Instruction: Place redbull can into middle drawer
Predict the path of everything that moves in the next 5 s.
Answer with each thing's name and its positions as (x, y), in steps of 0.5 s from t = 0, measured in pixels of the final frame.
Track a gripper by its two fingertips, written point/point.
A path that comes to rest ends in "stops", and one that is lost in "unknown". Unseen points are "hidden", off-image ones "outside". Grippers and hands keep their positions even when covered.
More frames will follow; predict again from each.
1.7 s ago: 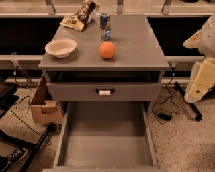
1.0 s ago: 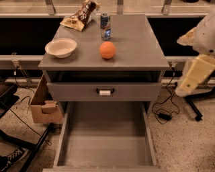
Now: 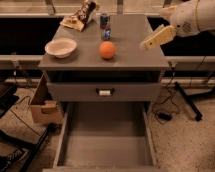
blue and silver Red Bull can: (105, 27) (105, 27) (105, 27) (105, 27) (105, 27) (106, 27) (107, 26) (107, 25) (106, 24) (110, 14) (114, 3)
robot gripper with yellow fingers: (142, 47)/(160, 12) (133, 44)/(153, 14) (119, 38)/(141, 15) (107, 32)/(131, 15) (99, 30)/(123, 15) (96, 28)/(116, 15) (102, 22)/(110, 16) (102, 22)/(110, 16) (101, 21)/(109, 15) (106, 10)/(112, 7) (110, 0)/(116, 0)

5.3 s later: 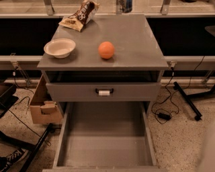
blue and silver Red Bull can: (126, 0) (146, 10) (166, 39) (170, 65) (166, 75) (158, 78) (151, 83) (129, 100) (113, 112) (99, 121) (90, 129)
robot gripper with yellow fingers: (121, 0)/(128, 0) (141, 8)/(148, 6) (162, 34)/(170, 24) (166, 61)/(174, 52) (164, 73)/(172, 66) (157, 78)/(166, 71) (148, 83)/(158, 76) (128, 101)/(135, 93) (112, 114)/(117, 105) (97, 124)/(102, 115) (88, 133)/(92, 123)

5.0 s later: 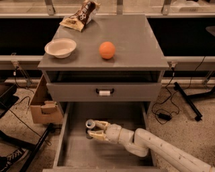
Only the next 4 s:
blue and silver Red Bull can: (90, 129) (84, 135) (80, 141) (80, 141) stops
robot gripper with yellow fingers: (88, 133)/(92, 123) (82, 140)/(86, 129) (78, 145)/(82, 134) (78, 145)/(81, 134) (77, 145)/(81, 134) (78, 148)/(83, 131) (78, 157)/(90, 124) (85, 159)/(96, 124) (98, 164)/(106, 125)

